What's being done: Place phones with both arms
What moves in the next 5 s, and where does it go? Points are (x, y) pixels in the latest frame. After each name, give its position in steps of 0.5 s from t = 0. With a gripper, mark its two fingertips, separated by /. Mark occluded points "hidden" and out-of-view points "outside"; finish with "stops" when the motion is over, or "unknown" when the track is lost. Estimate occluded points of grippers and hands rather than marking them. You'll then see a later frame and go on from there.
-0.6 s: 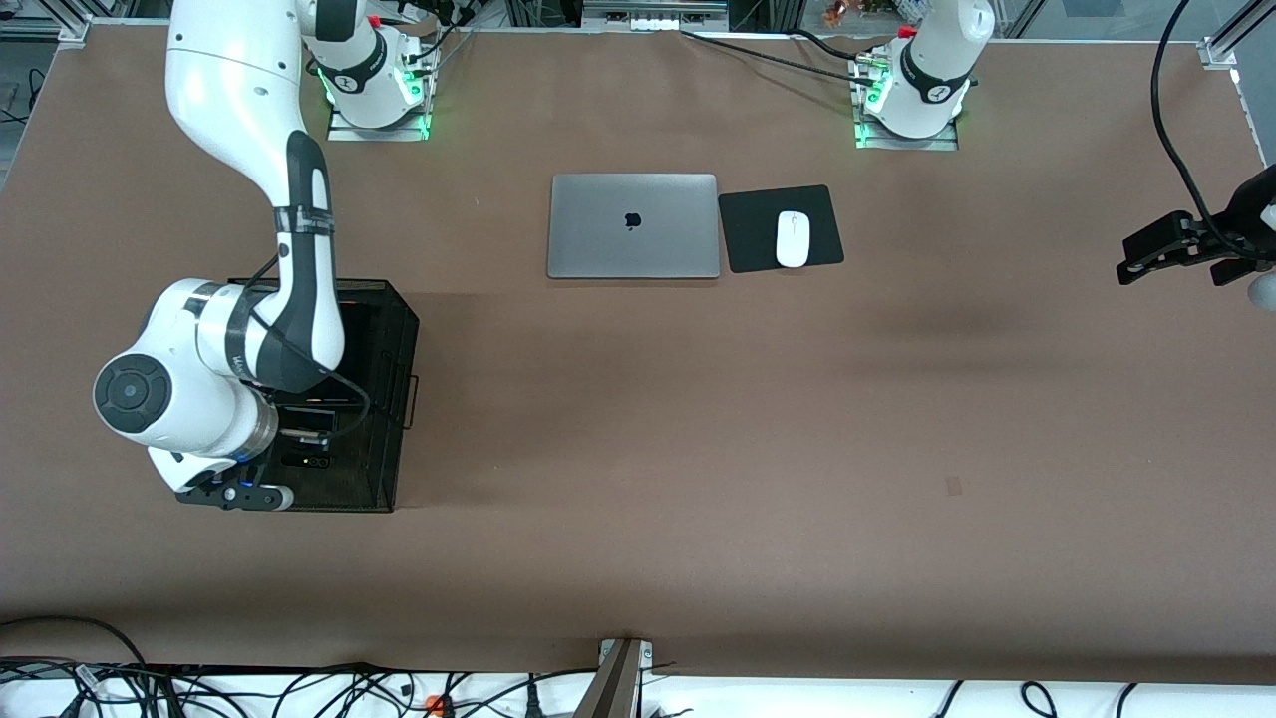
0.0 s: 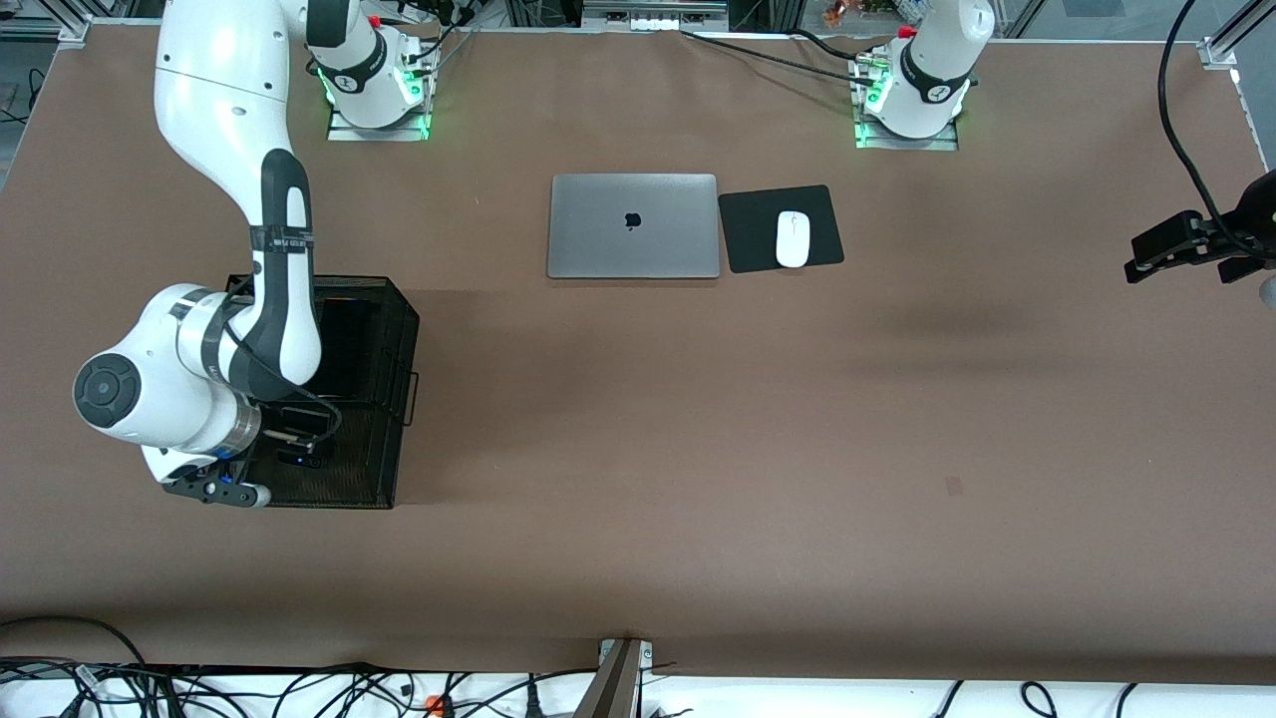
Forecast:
robot's right gripper: (283, 442)/(327, 451) (284, 444)/(329, 454) (270, 448)/(323, 457) (258, 457)/(314, 464) (239, 386)/(304, 400) (302, 353)/(371, 369) (268, 356)/(339, 367) (236, 358)/(303, 372) (212, 359)/(275, 373) (175, 353)/(241, 361) (151, 318)/(217, 324)

